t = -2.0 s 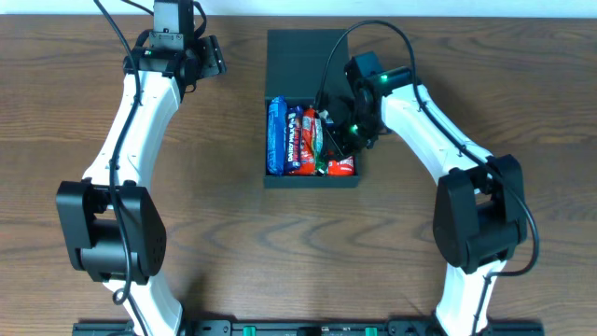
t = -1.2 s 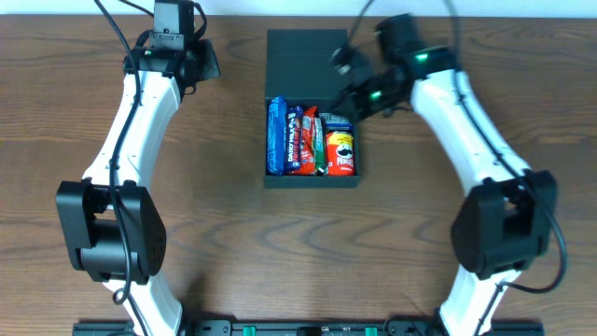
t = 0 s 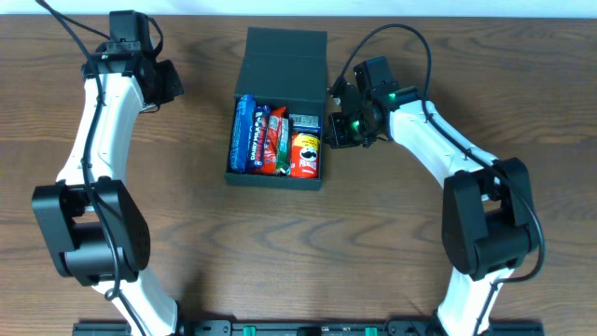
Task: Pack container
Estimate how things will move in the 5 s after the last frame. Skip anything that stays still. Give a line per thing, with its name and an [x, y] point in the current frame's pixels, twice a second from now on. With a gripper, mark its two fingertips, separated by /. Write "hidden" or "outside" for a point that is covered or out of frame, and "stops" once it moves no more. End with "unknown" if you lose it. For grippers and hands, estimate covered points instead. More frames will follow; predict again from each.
dark green box with hinged lid: [280, 110] [280, 110] [280, 110] [280, 109] [282, 98] [283, 89] [281, 101] [278, 138] stops
robot's left gripper: [163, 87]/[163, 87] [196, 107]/[196, 106] [226, 96]/[227, 95] [239, 95]/[239, 95] [247, 72]/[247, 72] [250, 35]/[250, 35] [250, 36]/[250, 36] [237, 52]/[238, 52] [243, 80]/[243, 80] [265, 125]/[265, 125] [268, 138]/[268, 139]
robot's right gripper: [326, 139]/[326, 139] [348, 112]/[348, 112] [330, 107]/[330, 107] [318, 93]/[318, 93] [317, 82]/[317, 82] [315, 52]/[315, 52] [325, 70]/[325, 70] [335, 73]/[335, 73] [355, 76]/[355, 76] [324, 125]/[324, 125] [292, 188]/[292, 188]

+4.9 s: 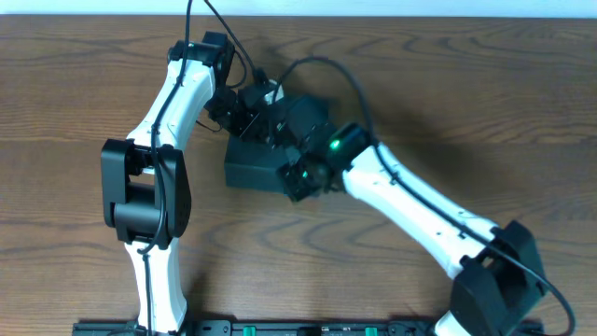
robot's left gripper: [267, 138]/[267, 139] [268, 138]/[268, 139] [268, 138]/[269, 139] [269, 137]/[269, 138] [258, 126]/[259, 126] [228, 184]/[229, 185] [203, 212]/[244, 243] [202, 212]/[245, 243] [159, 196]/[212, 219] [159, 214]/[207, 221] [165, 218]/[209, 220]
robot's right gripper: [293, 184]/[293, 184] [290, 195]/[290, 195] [287, 181]/[287, 181] [302, 181]/[302, 181] [385, 149]/[385, 149] [424, 216]/[424, 216] [378, 242]/[424, 220] stops

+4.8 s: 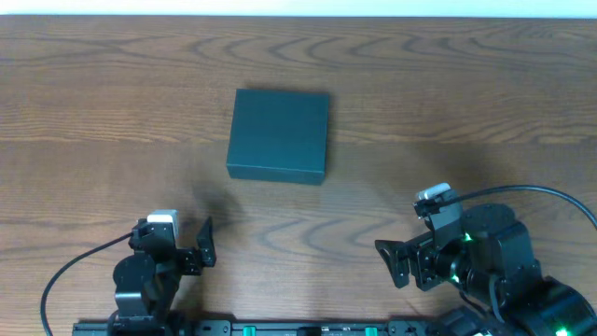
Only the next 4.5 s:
robot's right gripper: [377, 244]/[423, 222] [377, 244]/[423, 222] [377, 244]/[423, 222] [385, 235]/[433, 214] [394, 215]/[443, 206] stops

